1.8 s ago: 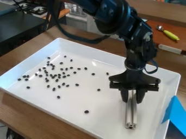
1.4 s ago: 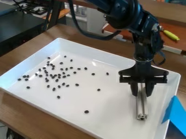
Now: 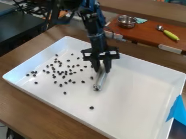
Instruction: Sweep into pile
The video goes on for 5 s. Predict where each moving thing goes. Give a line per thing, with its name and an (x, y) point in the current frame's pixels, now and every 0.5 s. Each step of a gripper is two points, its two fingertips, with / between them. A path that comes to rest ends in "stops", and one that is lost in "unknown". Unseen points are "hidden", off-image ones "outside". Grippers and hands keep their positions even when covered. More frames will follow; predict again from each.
silver metal bar: (101, 75) (85, 70) (69, 65) (70, 61) (106, 78) (137, 96) (132, 106) (114, 98) (89, 87) (80, 71) (70, 64)
black beans: (62, 73) (62, 72) (61, 72) (60, 72) (60, 72) (60, 72) (60, 72) (59, 72) (59, 71) (59, 70) (56, 70)
black robot gripper: (97, 72)/(108, 73) (81, 66)/(92, 68) (65, 61)/(76, 62) (67, 57)/(78, 58) (101, 74)/(113, 74) (131, 93)/(144, 93) (127, 102)/(139, 103) (111, 94)/(123, 95) (87, 81)/(97, 83) (78, 66)/(88, 68) (67, 60)/(77, 62)

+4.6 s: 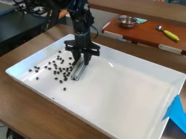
silver metal bar: (79, 68) (67, 64) (56, 63) (77, 63) (100, 68) (99, 81) (68, 82) (44, 81) (49, 74) (85, 71) (124, 76)
black beans: (60, 69) (54, 70) (48, 73) (45, 74) (45, 74) (45, 74) (44, 74) (38, 74) (33, 73) stops
white tray: (101, 85) (100, 85) (99, 86) (97, 86) stops
black robot gripper: (76, 63)/(86, 65) (64, 61)/(73, 62) (51, 63)/(61, 63) (71, 64)/(82, 62) (93, 68)/(105, 64) (93, 80)/(104, 77) (62, 80)/(74, 78) (38, 77)/(50, 76) (43, 72)/(55, 70) (79, 71)/(90, 68) (117, 76)/(128, 72)

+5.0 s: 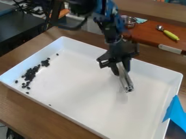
silver metal bar: (124, 76) (116, 74) (107, 67) (99, 63) (91, 58) (82, 54) (78, 53) (71, 59) (61, 64) (61, 66) (96, 72)
black beans: (32, 73) (33, 73) (36, 70) (38, 69) (38, 69) (38, 69) (38, 69) (38, 69) (36, 71) (34, 73) (33, 74)
white tray: (97, 87) (97, 87) (99, 86) (100, 85) (101, 85) (101, 85) (101, 85) (100, 85) (100, 85) stops
black robot gripper: (117, 76)/(128, 72) (110, 73)/(120, 69) (100, 66)/(110, 62) (92, 62)/(100, 57) (83, 58)/(91, 53) (75, 54)/(83, 49) (70, 54)/(78, 48) (64, 60)/(71, 54) (53, 66)/(61, 60) (54, 69)/(61, 61) (86, 72)/(95, 65)

